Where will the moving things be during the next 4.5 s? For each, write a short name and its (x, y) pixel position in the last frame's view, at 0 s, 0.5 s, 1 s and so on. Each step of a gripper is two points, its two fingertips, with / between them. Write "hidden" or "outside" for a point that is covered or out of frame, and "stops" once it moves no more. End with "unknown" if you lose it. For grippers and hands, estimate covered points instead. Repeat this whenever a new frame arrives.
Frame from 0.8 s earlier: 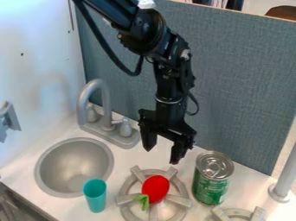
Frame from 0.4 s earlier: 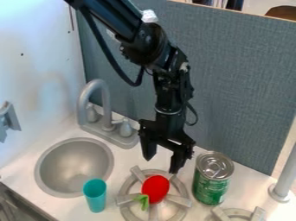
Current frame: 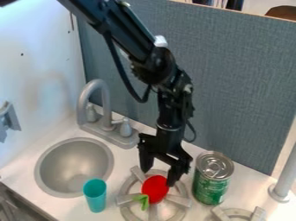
red toy radish with green leaves: (154, 191) (154, 191) (153, 191) (152, 188) (162, 205) hidden hidden hidden hidden hidden
black robot gripper: (145, 172)/(170, 186) (142, 180)/(167, 196) (143, 185)/(163, 197) (143, 186)/(158, 194) (152, 205)/(167, 211) outside outside outside (179, 206)/(211, 219) (203, 216)/(238, 219)

